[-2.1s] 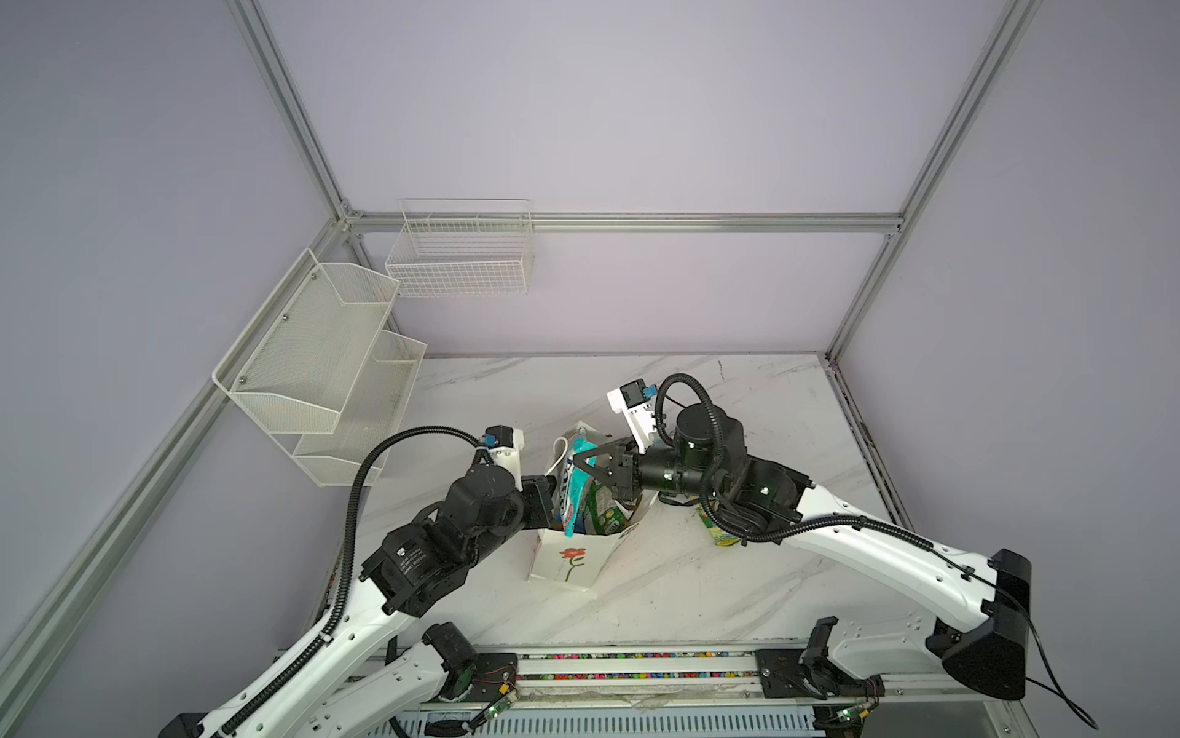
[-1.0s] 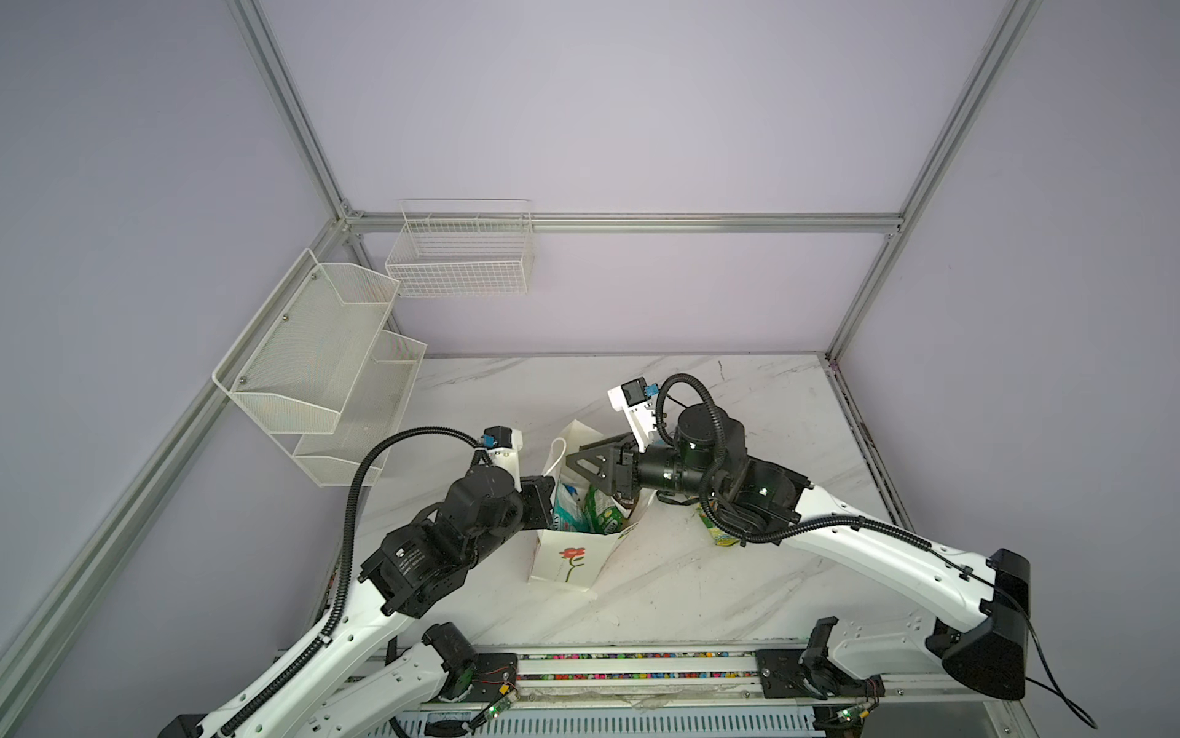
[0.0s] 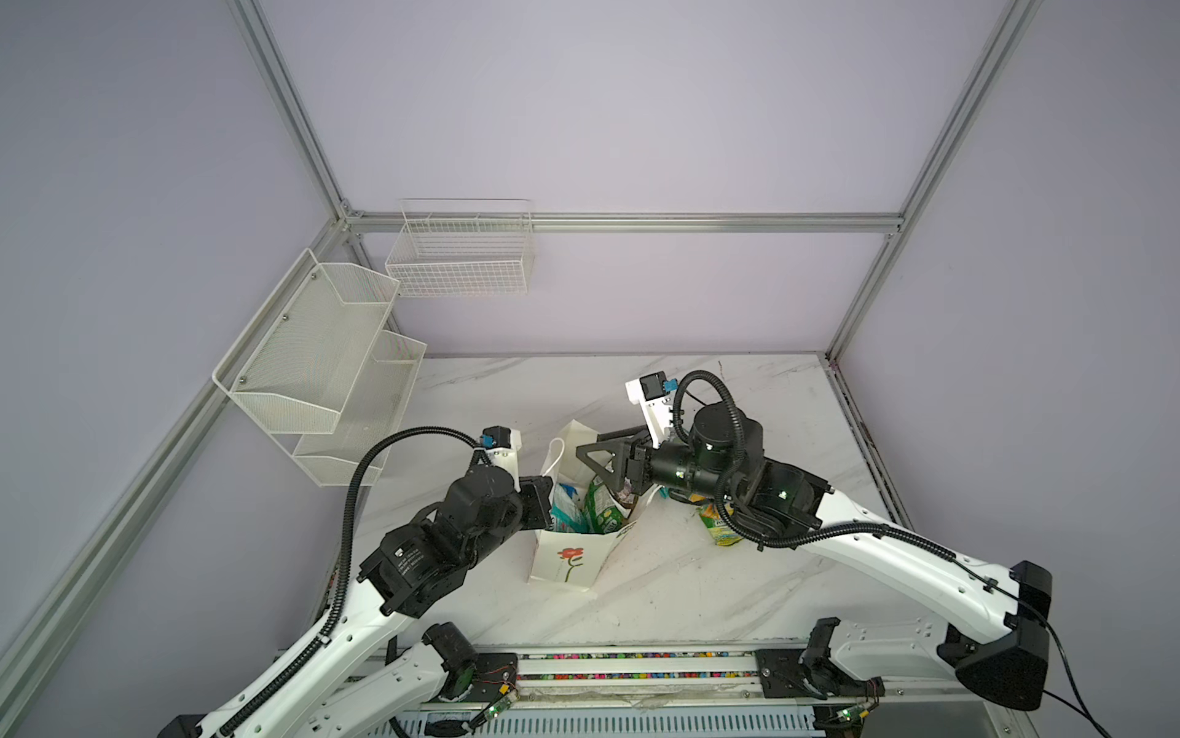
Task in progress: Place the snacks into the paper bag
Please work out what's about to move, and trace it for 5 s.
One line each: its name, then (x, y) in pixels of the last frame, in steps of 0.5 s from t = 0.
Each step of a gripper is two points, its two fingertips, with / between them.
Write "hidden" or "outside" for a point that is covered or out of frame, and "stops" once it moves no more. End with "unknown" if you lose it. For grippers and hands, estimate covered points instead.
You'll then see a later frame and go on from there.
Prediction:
white paper bag with flower print: (588, 507) (590, 506) (591, 505) (593, 503) (596, 502) (601, 502) (605, 502) stops
robot's left gripper: (550, 482)/(552, 481) (550, 480)/(551, 480) (551, 479)/(552, 479) (554, 477)/(555, 477) (562, 475)/(563, 475) (574, 474)/(575, 474) (581, 473)/(582, 473) (587, 474)/(588, 474) (591, 474)/(592, 474) (599, 476)/(600, 476) (604, 477)/(606, 477)
robot's right gripper: (577, 453)/(596, 442) (611, 424)/(634, 417) (651, 399)/(676, 399) (673, 396)/(698, 401) (698, 400)/(724, 408) (714, 407)/(740, 418) (725, 422)/(751, 437) (734, 436)/(759, 452) (755, 446)/(778, 467) (766, 468)/(787, 492) (763, 487)/(785, 511)

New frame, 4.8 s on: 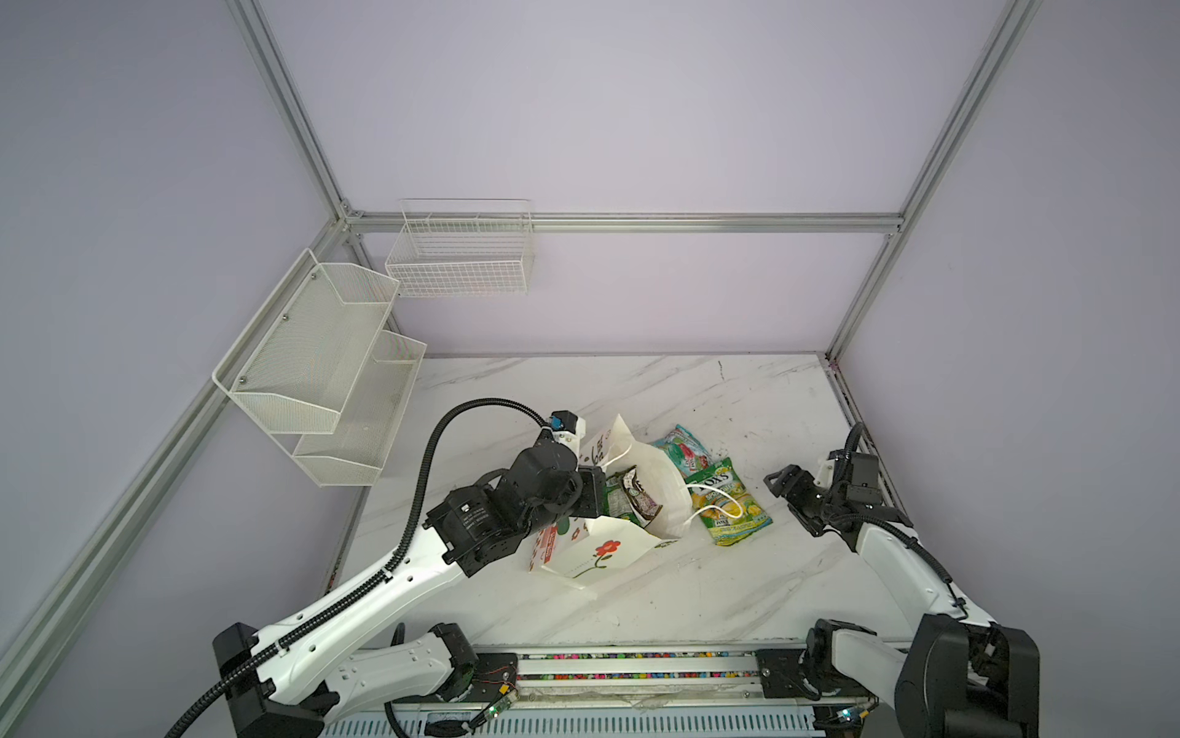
green and yellow Fox's candy packet: (726, 504) (726, 504) (716, 504) (696, 505) (684, 507) (682, 507) (682, 507) (679, 507) (679, 503) (685, 495) (692, 484)
robot's right gripper: (767, 479)/(789, 503) (760, 494)/(781, 516) (743, 495)/(762, 514) (709, 506)/(729, 520) (690, 520)/(710, 532) (689, 502)/(710, 515) (685, 504)/(704, 515) (694, 512)/(696, 513) (695, 502)/(697, 502) (699, 495)/(701, 496) (704, 483)/(705, 484)

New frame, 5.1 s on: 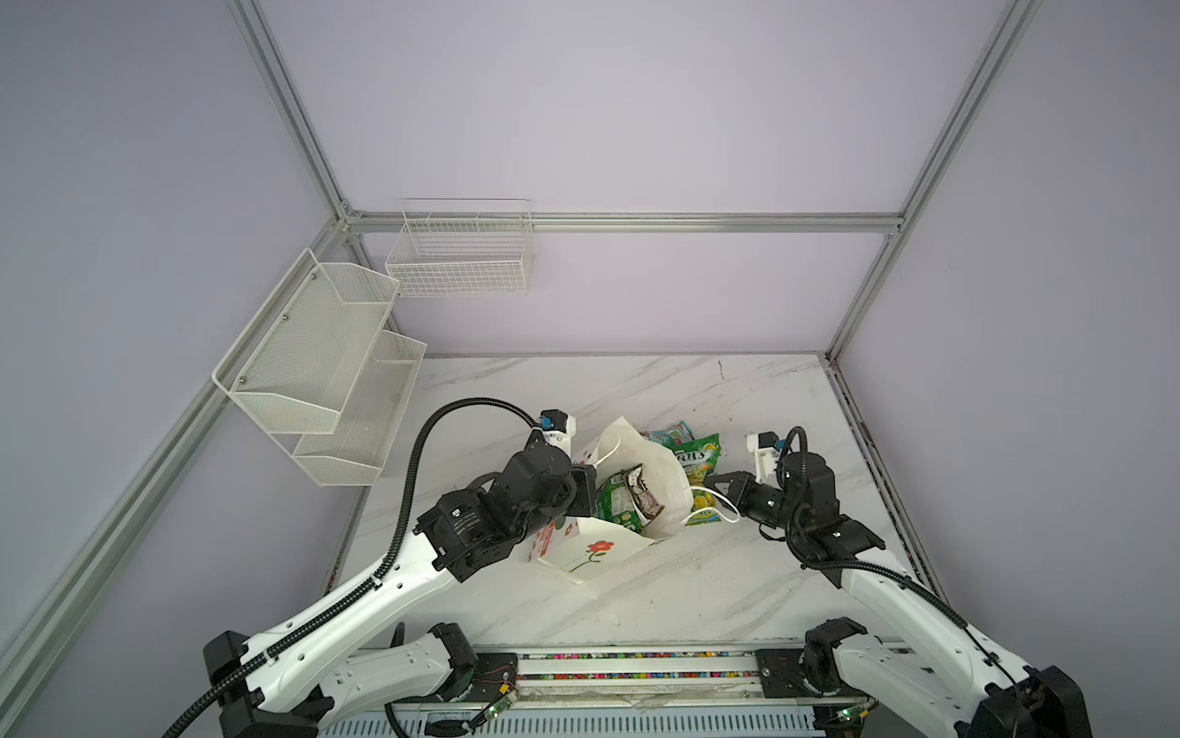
green and yellow Fox's candy packet: (693, 482) (699, 470) (702, 469) (706, 457) (714, 435) (722, 406) (713, 406) (708, 407) (702, 413) (676, 429) (652, 445)
green and brown snack packet: (631, 500) (627, 500) (621, 502) (618, 504) (612, 506) stops
robot's left gripper: (594, 473)/(595, 473) (585, 473)/(586, 473) (576, 475)/(578, 475) (568, 477)/(569, 477) stops
robot's right gripper: (705, 481)/(707, 482) (711, 470)/(712, 471) (715, 470)/(716, 471) (717, 463)/(719, 464) (727, 438)/(729, 438) (738, 411)/(739, 412) (732, 413)/(733, 413) (730, 415)/(730, 415) (723, 421)/(724, 421) (697, 435)/(697, 435) (664, 455)/(665, 454)

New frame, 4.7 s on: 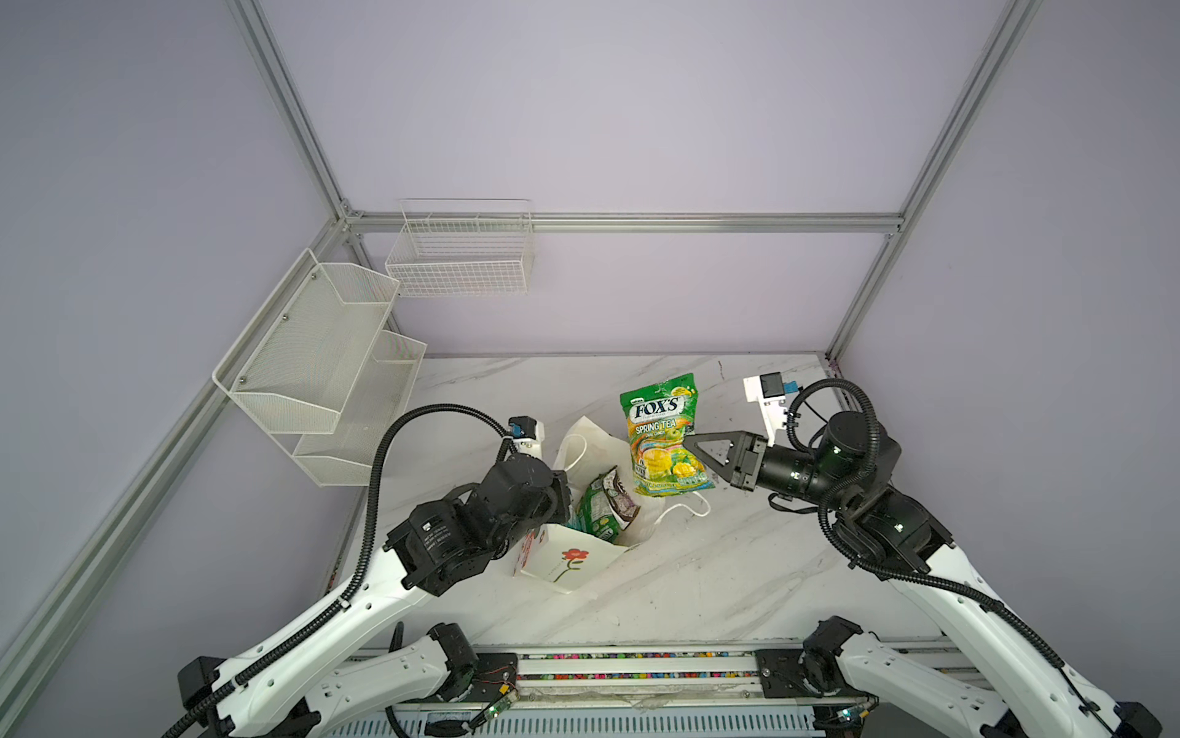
green and yellow Fox's candy packet: (666, 435) (644, 452) (631, 460) (625, 467) (616, 477) (607, 483) (604, 484) (596, 492) (581, 507) stops
robot's right gripper: (684, 442)/(685, 442) (659, 460)/(660, 460) (643, 468)/(644, 468) (637, 473)/(638, 472) (623, 485)/(625, 484) (618, 487)/(620, 487) (614, 488)/(616, 488) (611, 485)/(612, 485) (600, 481)/(616, 477) (632, 473)/(658, 471) (633, 494)/(663, 492)

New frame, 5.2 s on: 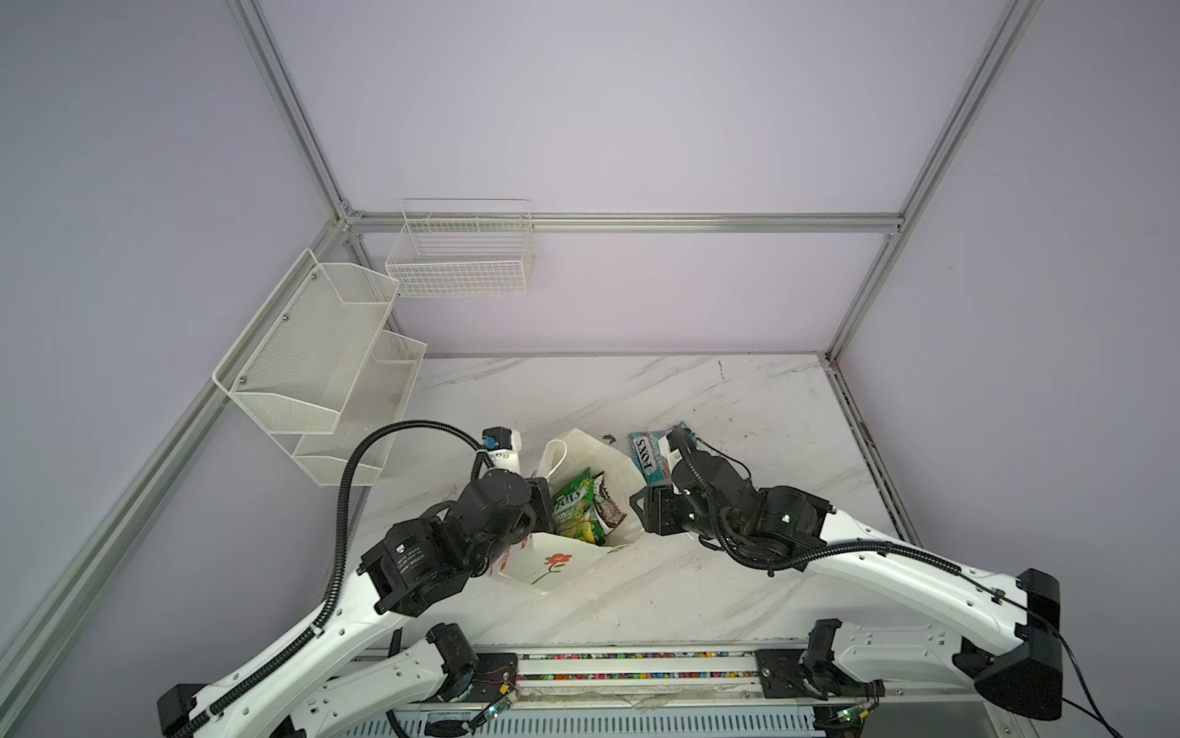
robot's right gripper: (631, 501)/(659, 498) (635, 509)/(644, 507) (640, 494)/(642, 494) (640, 488)/(642, 488) (642, 484)/(643, 483) (630, 469)/(656, 465) (647, 452)/(676, 448) (665, 430)/(696, 431) (680, 421)/(711, 426) (686, 423)/(717, 430) (688, 428)/(719, 437)

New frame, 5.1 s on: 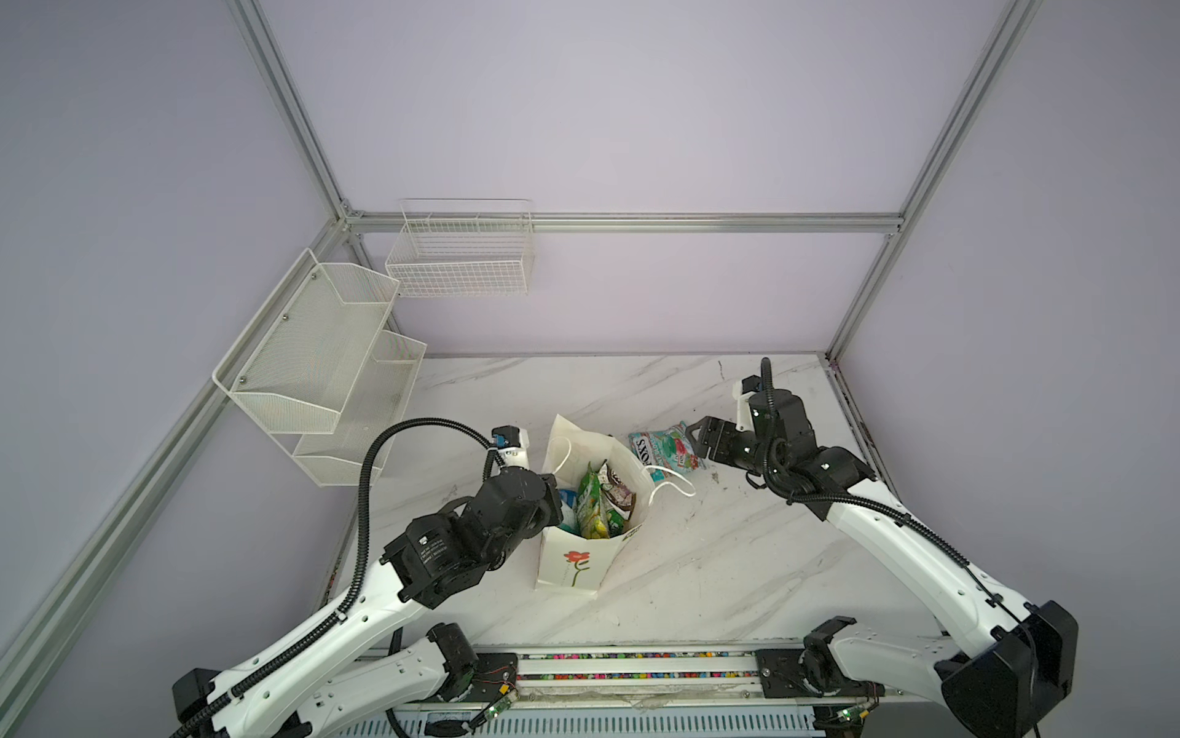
teal and red Fox's candy packet: (664, 452) (664, 452) (664, 452) (664, 452) (664, 452) (664, 452) (666, 451) (670, 450) (678, 448) (691, 448) (701, 450)
robot's right gripper: (688, 431)/(721, 440) (701, 446)/(731, 457) (712, 460)/(735, 476) (708, 464)/(727, 480) (702, 464)/(717, 477) (695, 462)/(706, 471) (694, 470)/(697, 472) (698, 469)/(698, 470) (700, 458)/(701, 459) (703, 454)/(704, 454) (709, 436)/(709, 437)

